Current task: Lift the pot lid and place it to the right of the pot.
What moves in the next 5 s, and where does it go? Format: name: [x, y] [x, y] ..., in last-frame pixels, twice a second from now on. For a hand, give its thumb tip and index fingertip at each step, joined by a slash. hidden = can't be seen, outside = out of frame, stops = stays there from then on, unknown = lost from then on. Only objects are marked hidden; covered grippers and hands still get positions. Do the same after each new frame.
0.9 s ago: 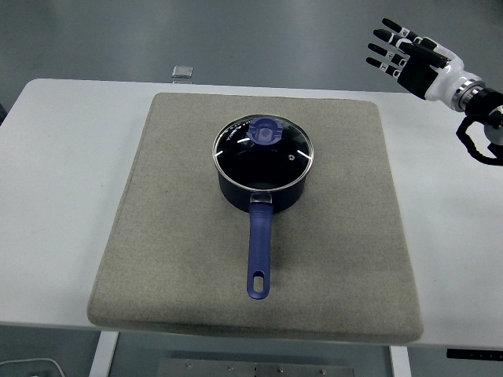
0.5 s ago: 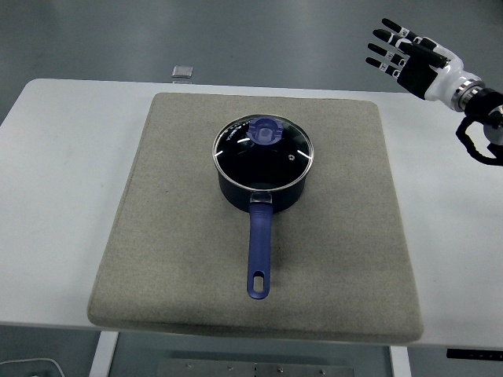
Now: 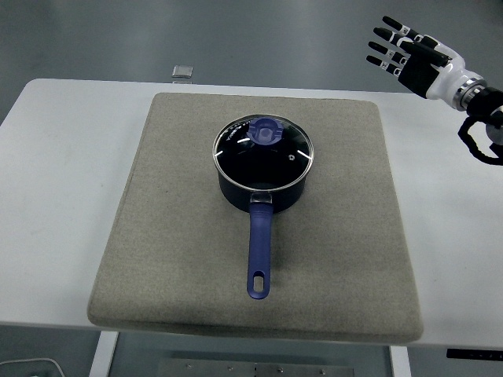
white and black robot hand: [402, 45]/[384, 19] [379, 44]/[362, 10] [315, 78]/[300, 36] [280, 121]/[256, 76] [291, 139]/[250, 101] [280, 150]/[236, 119] [283, 148]/[241, 117] [279, 147]/[240, 122] [278, 147]/[243, 128] stops

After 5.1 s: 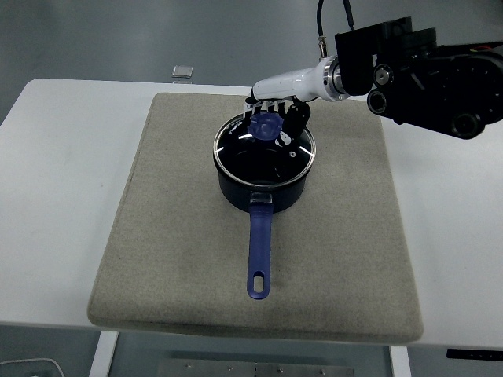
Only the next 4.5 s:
glass pot lid with blue knob: [265, 148] [266, 138] [308, 120] [351, 116] [359, 130] [353, 146] [349, 154] stops
white and black robot hand: [278, 142]/[246, 125] [278, 130]/[247, 113] [314, 115]/[290, 95] [353, 111]/[334, 92] [359, 126]/[342, 108] [352, 145]/[338, 125] [355, 154]/[332, 119] [323, 117]/[311, 74] [338, 74]/[321, 34] [355, 62]/[334, 29]

